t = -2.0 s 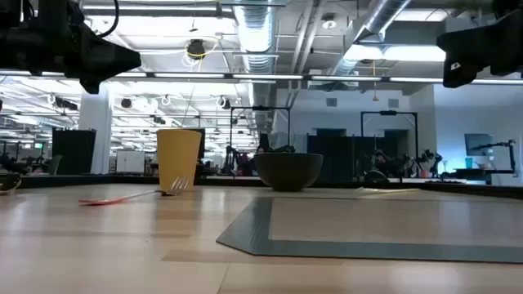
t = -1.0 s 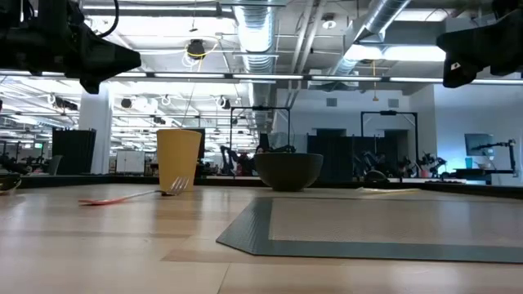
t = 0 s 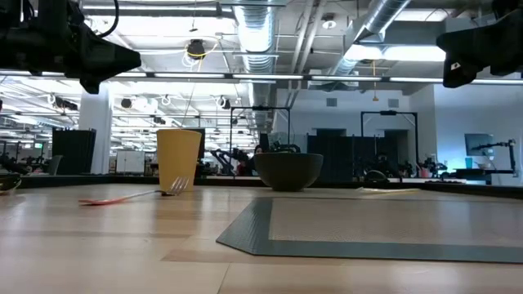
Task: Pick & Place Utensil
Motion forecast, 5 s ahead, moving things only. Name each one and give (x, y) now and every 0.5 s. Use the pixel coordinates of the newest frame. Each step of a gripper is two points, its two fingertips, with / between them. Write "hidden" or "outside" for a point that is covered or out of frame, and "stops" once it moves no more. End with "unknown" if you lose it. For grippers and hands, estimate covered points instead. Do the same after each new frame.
robot's left gripper: (140, 62)/(139, 57) (140, 62)/(139, 57) (140, 58)/(139, 52) (141, 57)/(140, 52) (137, 28)/(136, 21) (138, 10)/outside (179, 5)/outside (188, 32)/(190, 21) (193, 62)/(195, 53) (198, 81)/(199, 74) (198, 79)/(200, 72)
robot's right gripper: (442, 40)/(441, 41) (442, 40)/(441, 41) (442, 40)/(440, 41) (443, 27)/(441, 28) (429, 6)/(426, 10) outside (371, 14)/(368, 23) (316, 71)/(316, 76) (278, 130)/(282, 131) (275, 153)/(280, 152) (285, 158)/(286, 158)

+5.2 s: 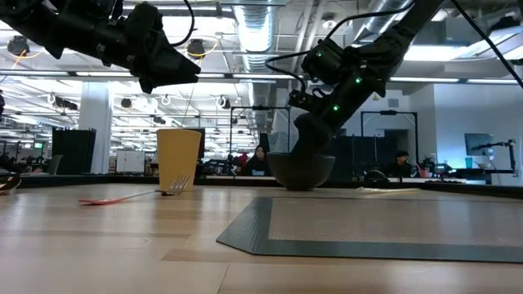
dark grey bowl: (301, 171) (302, 148) (303, 124) (314, 115) (330, 115) (382, 113) (427, 93) (481, 88) (505, 138) (514, 159) (515, 162)
robot's left gripper: (198, 79)/(200, 72) (199, 78)/(200, 71) (199, 76)/(201, 68) (204, 53)/(205, 45) (204, 33)/(206, 27) (204, 28)/(206, 21) (204, 28)/(206, 21) (203, 33)/(205, 25) stops
robot's right gripper: (288, 160)/(288, 160) (284, 123)/(284, 123) (293, 93)/(293, 94) (310, 91)/(310, 91) (353, 85)/(352, 86) (402, 65)/(402, 66) (479, 33)/(478, 33) outside outside outside outside

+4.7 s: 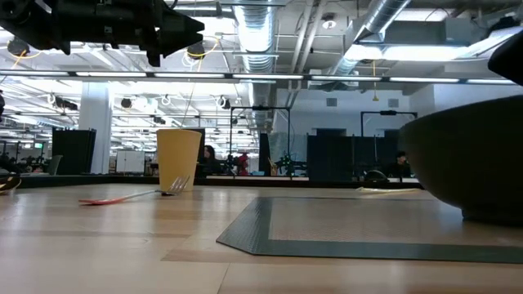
robot's left gripper: (203, 36)/(204, 27) (203, 36)/(204, 27) (203, 36)/(204, 27) (203, 37)/(204, 26) (204, 19)/(204, 8) (222, 12)/(224, 2) (242, 38)/(249, 31) (214, 93)/(221, 85) (176, 150)/(182, 144) (151, 177)/(159, 173) (151, 179)/(159, 174)
robot's right gripper: outside outside outside/(476, 26) (378, 27)/(371, 38) (344, 54)/(343, 60) (340, 71)/(340, 75) (336, 77)/(336, 80) stops

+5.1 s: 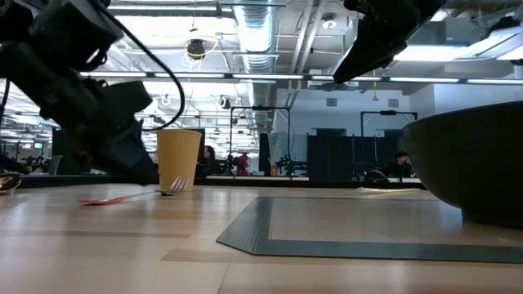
fork with orange handle: (136, 194) (133, 193) (131, 192) (131, 192) (134, 192) (140, 185) (162, 157) (195, 112) (228, 66) (247, 48) (245, 62)
robot's left gripper: (149, 185)/(157, 182) (147, 196)/(155, 194) (149, 198)/(149, 198) (148, 199)/(150, 198) (149, 206)/(152, 207) (152, 207)/(152, 207) (214, 125)/(214, 125) (241, 76)/(241, 76) (265, 30)/(266, 29) (264, 55)/(264, 55) (264, 65)/(264, 64)
robot's right gripper: (336, 78)/(336, 81) (335, 78)/(336, 81) (335, 78)/(336, 81) (335, 78)/(336, 81) (335, 78)/(336, 81) (336, 78)/(336, 81) (336, 76)/(336, 79) (356, 60)/(354, 65) (416, 49)/(408, 58) outside/(361, 7) (287, 41)/(284, 40)

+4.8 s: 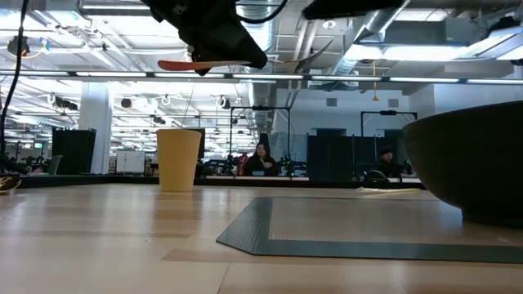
fork with orange handle: (246, 61) (244, 64) (247, 61) (249, 63) (253, 68) (263, 71) (344, 27) (408, 1) (438, 4) (447, 5) (446, 5)
robot's left gripper: (264, 64)/(264, 64) (262, 67)/(262, 67) (262, 66)/(262, 66) (263, 66)/(264, 63) (265, 65)/(266, 61) (258, 6)/outside outside outside outside outside/(348, 11) outside/(348, 6)
robot's right gripper: (308, 16)/(303, 19) (273, 62)/(270, 57) (271, 75)/(269, 73) (272, 74)/(271, 71) (274, 76)/(273, 73) (280, 77)/(280, 74) (370, 17)/(366, 19) (455, 13)/(445, 18) outside/(483, 5) outside/(491, 6) outside/(491, 4)

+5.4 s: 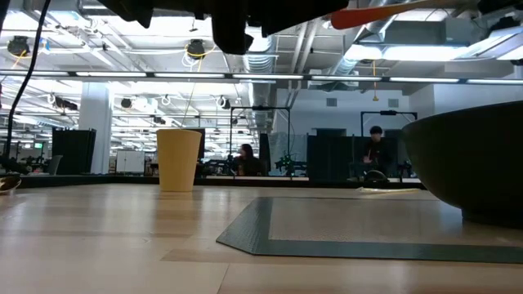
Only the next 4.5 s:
fork with orange handle: (445, 4) (444, 1) (445, 0) (442, 0) (434, 11) (428, 28) (425, 43) (422, 59) (423, 79) (417, 96)
robot's left gripper: outside outside/(347, 7) outside/(348, 0) outside (340, 17)/(340, 18) (330, 38)/(330, 38) (320, 52)/(320, 52) (320, 43)/(320, 43) (323, 62)/(323, 62) (320, 71)/(320, 71)
robot's right gripper: outside/(489, 3) outside outside outside/(475, 8) (506, 23)/(467, 50) (481, 57)/(450, 79) (510, 56)/(469, 81) outside/(499, 82) (488, 100)/(486, 101) (489, 94)/(489, 95)

